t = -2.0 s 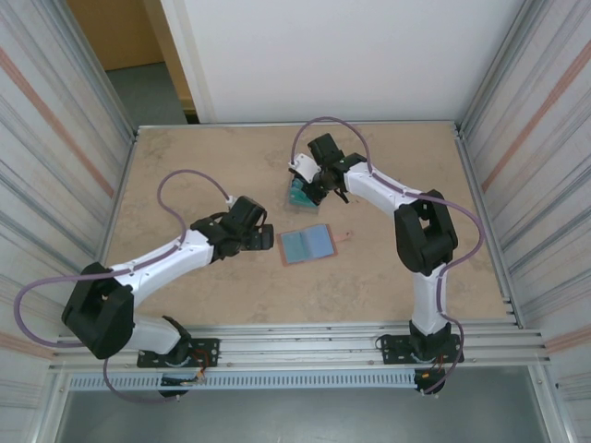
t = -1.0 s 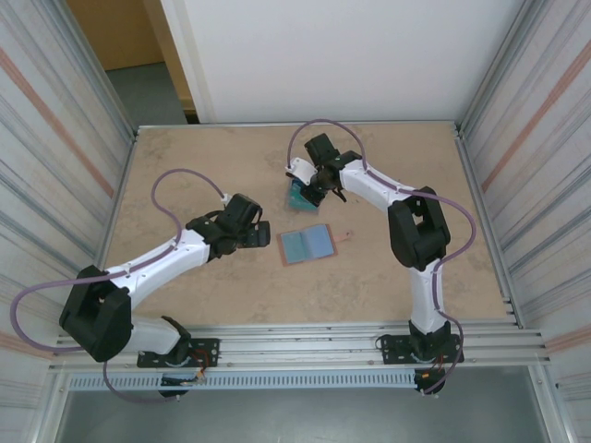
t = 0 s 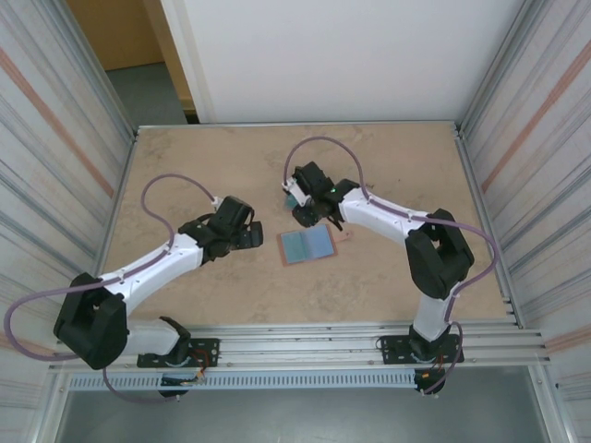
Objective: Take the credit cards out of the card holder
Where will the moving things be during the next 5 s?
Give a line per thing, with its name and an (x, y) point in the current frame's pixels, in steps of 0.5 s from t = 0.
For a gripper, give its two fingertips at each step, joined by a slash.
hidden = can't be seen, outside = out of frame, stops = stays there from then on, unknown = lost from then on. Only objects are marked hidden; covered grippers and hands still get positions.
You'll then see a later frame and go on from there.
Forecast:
pink card holder with clear sleeves: (307, 245) (307, 245) (307, 245) (307, 245) (307, 245) (307, 245) (307, 245) (313, 242) (324, 237) (328, 234) (328, 234)
teal credit card: (295, 204) hidden hidden hidden hidden hidden hidden hidden (311, 239) (316, 236) (315, 235)
robot's left gripper: (221, 235)/(254, 231) (211, 239)/(244, 233) (210, 240)/(243, 234) (211, 241)/(243, 234) (211, 241)/(244, 234) (212, 241)/(245, 235) (212, 242)/(245, 235) (214, 241)/(247, 235) (217, 238)/(249, 233) (221, 236)/(254, 231) (224, 236)/(256, 231)
robot's right gripper: (300, 212)/(308, 205) (285, 249)/(298, 243) (282, 255)/(297, 249) (285, 255)/(296, 250) (284, 255)/(297, 250) (285, 255)/(297, 250) (288, 252)/(293, 250) (295, 249)/(300, 248) (314, 239)/(323, 237) (315, 238)/(329, 235) (311, 242)/(327, 239)

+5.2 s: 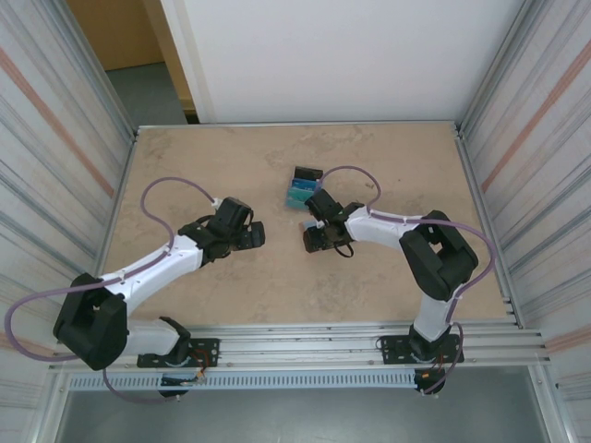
pink card holder with clear sleeves: (328, 234) (324, 235) (316, 240) stops
teal credit card: (315, 235) (312, 236) (302, 241) stops
robot's left gripper: (224, 236)/(256, 231) (224, 235)/(257, 231) (226, 236)/(258, 231) (253, 237)/(285, 237) (255, 240)/(286, 241) stops
robot's right gripper: (310, 242)/(327, 238) (315, 238)/(321, 237) (306, 244)/(307, 244) (309, 249)/(317, 248) (327, 234)/(337, 234) (331, 232)/(341, 232) (307, 238)/(312, 238) (302, 244)/(307, 244) (302, 244)/(309, 245) stops

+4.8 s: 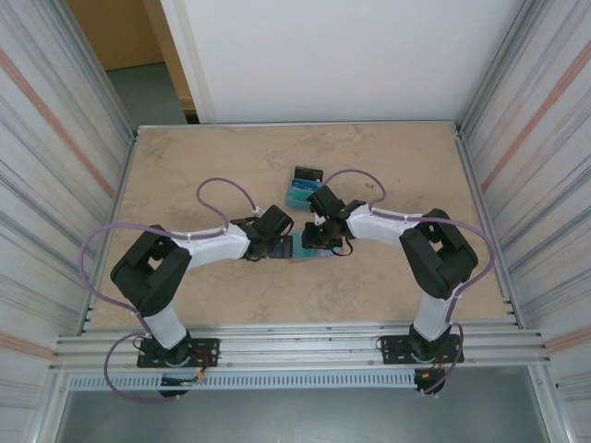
robot's left gripper: (254, 245)/(285, 246) (260, 238)/(291, 239) (259, 241)/(290, 243) (259, 242)/(290, 243) (257, 242)/(288, 243) (258, 242)/(288, 243) (260, 238)/(291, 240) (263, 239)/(294, 242) (264, 239)/(295, 242) (263, 238)/(293, 241) (258, 233)/(288, 237)
robot's right gripper: (305, 242)/(312, 242) (307, 242)/(314, 242) (307, 244)/(314, 244) (307, 245)/(310, 245) (306, 242)/(307, 243) (314, 240)/(314, 240) (315, 240)/(315, 240) (314, 239)/(314, 239) (307, 241)/(309, 242) (314, 241)/(314, 241) (319, 223)/(319, 223)

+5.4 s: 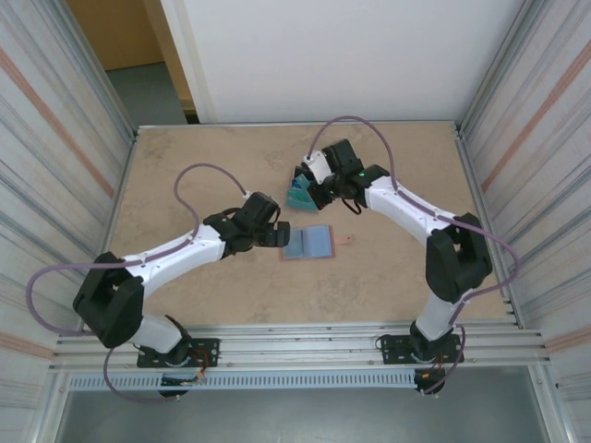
robot's left gripper: (249, 229)/(282, 231) (229, 235)/(262, 232) (227, 235)/(260, 230) (225, 234)/(258, 229) (225, 234)/(258, 229) (214, 236)/(246, 228) (205, 242)/(236, 231) stops
robot's right gripper: (310, 189)/(311, 188) (307, 186)/(307, 185) (309, 192)/(309, 191) (308, 194)/(309, 191) (307, 194)/(312, 188) (301, 209)/(312, 203) (287, 245)/(302, 239) (283, 249)/(298, 243) (280, 251)/(296, 245) (282, 250)/(295, 246) (286, 248)/(295, 245)

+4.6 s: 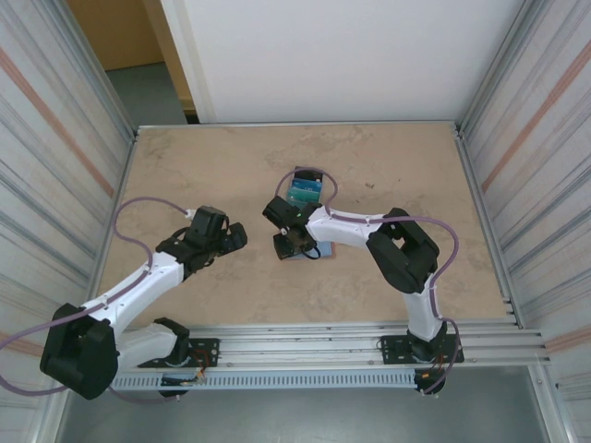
robot's left gripper: (208, 244)/(238, 233) (208, 244)/(238, 233) (207, 243)/(238, 231) (211, 243)/(241, 232) (211, 243)/(241, 232) (224, 240)/(256, 233) (257, 241)/(288, 242) (261, 243)/(292, 244) stops
robot's right gripper: (282, 250)/(295, 246) (286, 247)/(295, 245) (291, 250)/(293, 249) (294, 250)/(301, 249) (303, 243)/(313, 241) (324, 243)/(334, 242) (330, 247)/(341, 246) (334, 233)/(344, 233) (331, 226)/(337, 226) (314, 239)/(318, 240) (306, 243)/(311, 243)

